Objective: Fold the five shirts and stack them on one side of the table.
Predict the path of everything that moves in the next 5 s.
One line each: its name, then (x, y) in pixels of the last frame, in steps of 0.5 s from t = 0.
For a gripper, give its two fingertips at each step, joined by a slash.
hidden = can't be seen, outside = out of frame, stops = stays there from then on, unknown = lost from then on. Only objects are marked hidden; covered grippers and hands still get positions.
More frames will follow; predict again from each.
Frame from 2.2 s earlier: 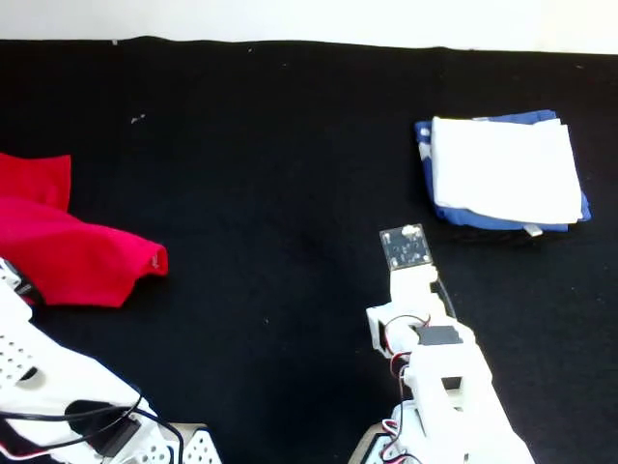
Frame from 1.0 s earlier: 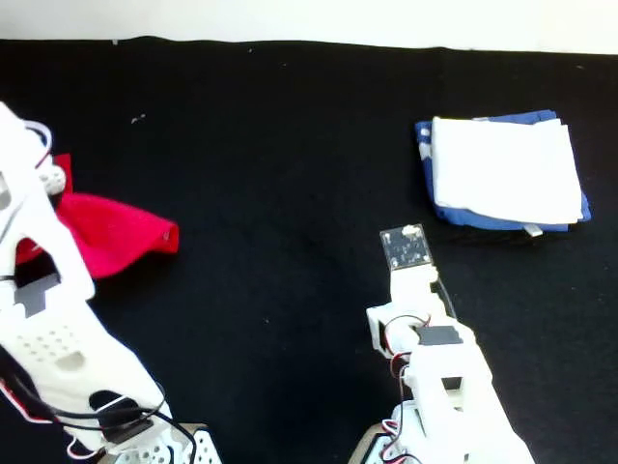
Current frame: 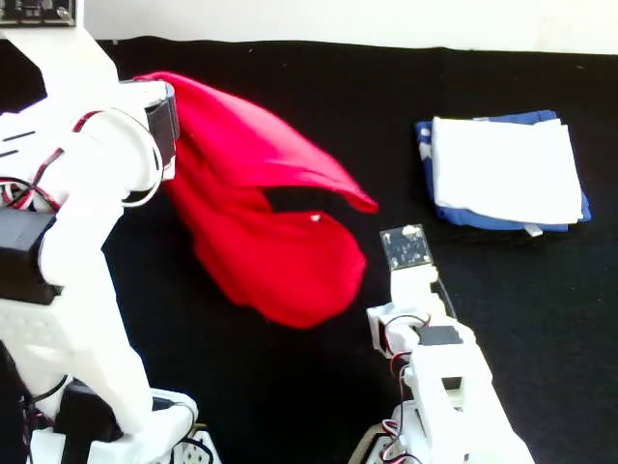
red T-shirt: (256, 198) (185, 260) (156, 281) (153, 282) (153, 282) (153, 282) (158, 282) (186, 278) (221, 268) (256, 257) (274, 259)
left gripper: (141, 81)/(133, 83) (104, 203)/(90, 207) (29, 277)/(12, 287) (8, 290)/(0, 302) outside outside outside outside outside outside (14, 263)/(0, 273)
right gripper: (406, 314)/(413, 312) (392, 308)/(401, 305) (323, 302)/(337, 292) (231, 320)/(249, 297) (185, 347)/(201, 318) (177, 359)/(187, 338) (207, 350)/(212, 343) (280, 305)/(286, 300) (320, 304)/(326, 299) (359, 302)/(366, 298) (380, 317)/(391, 312)

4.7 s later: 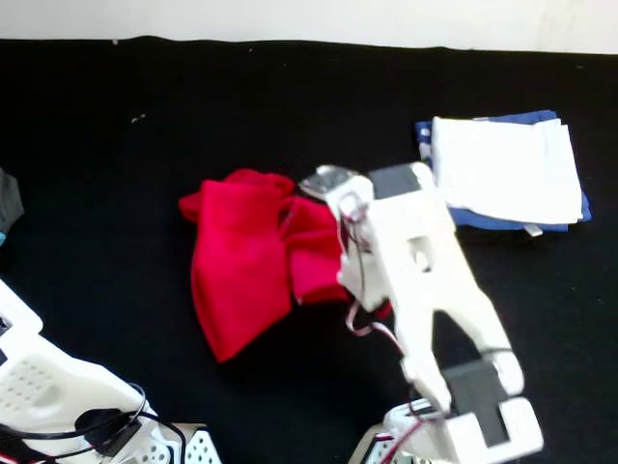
red T-shirt: (270, 253) (277, 263) (277, 263) (277, 263) (280, 257) (307, 253) (309, 253) (311, 253) (298, 240) (289, 260) (286, 268)
left gripper: outside (14, 263)/(0, 273) (14, 263)/(0, 273) (14, 263)/(0, 273) (39, 259)/(10, 269) (182, 240)/(145, 242) (214, 256)/(191, 255) (247, 271)/(237, 268) (173, 253)/(166, 251) (140, 295)/(113, 294) (191, 295)/(157, 289)
right gripper: (375, 302)/(382, 298) (384, 327)/(396, 321) (367, 304)/(398, 294) (371, 313)/(380, 310) (390, 284)/(398, 282) (450, 230)/(458, 228) (453, 229)/(461, 228) (457, 228)/(465, 227) (458, 227)/(465, 226) (447, 237)/(455, 236) (443, 242)/(451, 241)

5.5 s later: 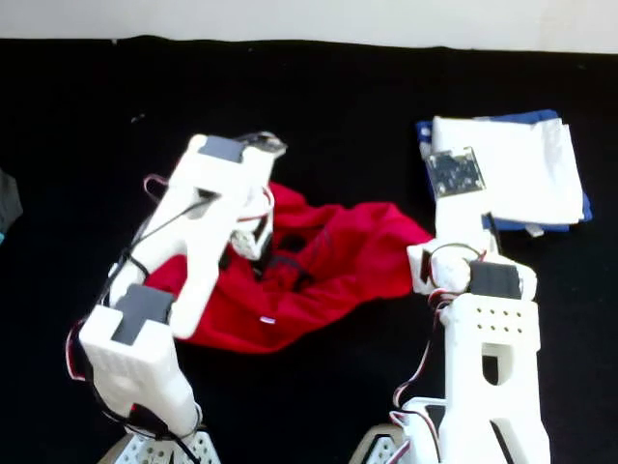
red T-shirt: (285, 271) (275, 263) (265, 255) (253, 232) (278, 245) (286, 246) (288, 243) (290, 239) (290, 232) stops
left gripper: (259, 280)/(222, 269) (226, 244)/(203, 238) (194, 208)/(183, 206) (143, 193)/(135, 194) (192, 289)/(170, 280) (211, 292)/(185, 283) (217, 266)/(189, 259) (222, 240)/(193, 236) (200, 231)/(168, 229) (188, 258)/(153, 253) (193, 279)/(164, 274)
right gripper: (442, 246)/(450, 245) (446, 234)/(453, 233) (449, 223)/(457, 222) (453, 162)/(461, 161) (443, 213)/(451, 212) (440, 237)/(448, 236) (440, 245)/(448, 244) (440, 253)/(448, 252) stops

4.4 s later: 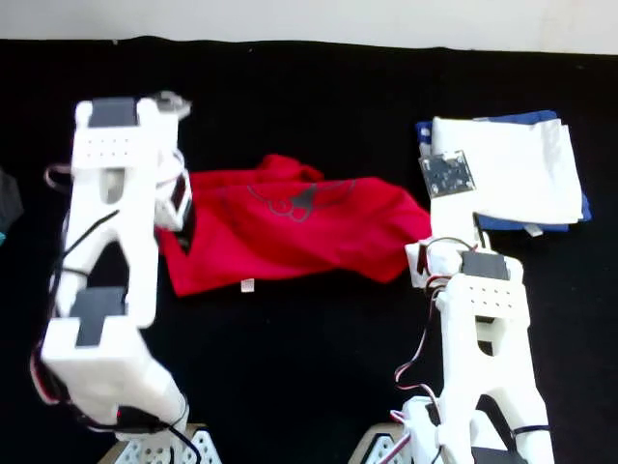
red T-shirt: (290, 227) (290, 227) (289, 228) (284, 224) (269, 201) (270, 188) (276, 191) (280, 202) (284, 233) (279, 236) (253, 208)
left gripper: (186, 253)/(151, 249) (192, 275)/(161, 270) (194, 289)/(171, 284) (170, 261)/(163, 259) (117, 180)/(109, 181) (75, 133)/(67, 135) (69, 138)/(60, 140) (57, 152)/(48, 155) (46, 180)/(36, 184) (77, 163)/(68, 166) (98, 120)/(91, 122)
right gripper: (436, 253)/(444, 252) (436, 253)/(444, 252) (436, 254)/(444, 253) (437, 237)/(445, 236) (444, 146)/(453, 144) (461, 82)/(477, 79) (475, 89)/(496, 85) (499, 119)/(529, 115) (521, 161)/(556, 159) (449, 106)/(470, 102) (382, 75)/(390, 73)

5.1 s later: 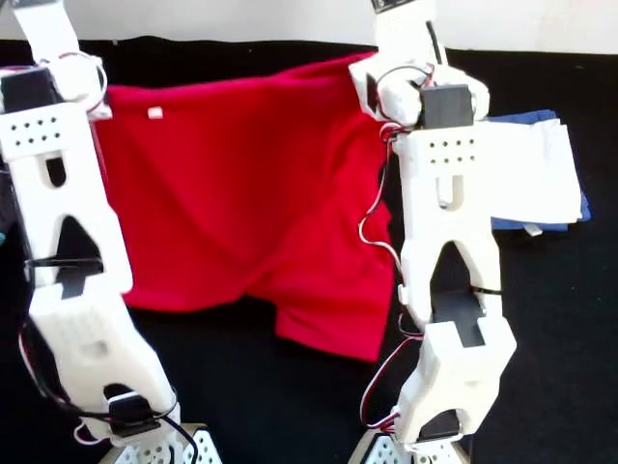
red T-shirt: (248, 198) (252, 215) (253, 229) (251, 240) (251, 248) (251, 256) (251, 258) (251, 259) (250, 258) (247, 253) (241, 250)
left gripper: (97, 106)/(89, 108) (108, 138)/(100, 140) (112, 172)/(105, 174) (101, 198)/(94, 199) (100, 238)/(93, 239) (99, 278)/(92, 278) (101, 274)/(81, 276) (104, 227)/(73, 232) (130, 205)/(107, 208) (105, 203)/(94, 205) (82, 205)/(58, 210)
right gripper: (380, 68)/(389, 66) (364, 110)/(373, 109) (361, 159)/(370, 157) (369, 202)/(376, 200) (368, 255)/(376, 252) (367, 307)/(375, 304) (366, 312)/(384, 305) (353, 258)/(385, 246) (332, 203)/(357, 195) (346, 191)/(358, 188) (340, 164)/(368, 158)

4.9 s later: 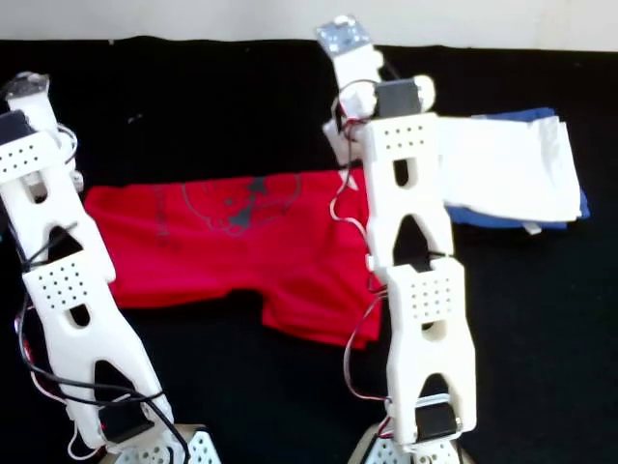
left gripper: (85, 201)/(62, 207) (71, 218)/(44, 224) (79, 245)/(52, 252) (86, 272)/(59, 279) (100, 299)/(73, 305) (106, 305)/(90, 308) (94, 303)/(84, 305) (96, 303)/(78, 306) (111, 303)/(84, 307) (117, 306)/(96, 310) (97, 303)/(89, 304)
right gripper: (346, 164)/(373, 160) (317, 160)/(350, 151) (336, 217)/(366, 207) (355, 273)/(383, 264) (347, 291)/(374, 278) (341, 309)/(363, 296) (360, 323)/(376, 314) (363, 314)/(382, 304) (347, 306)/(372, 292) (336, 321)/(358, 306) (362, 305)/(370, 302)

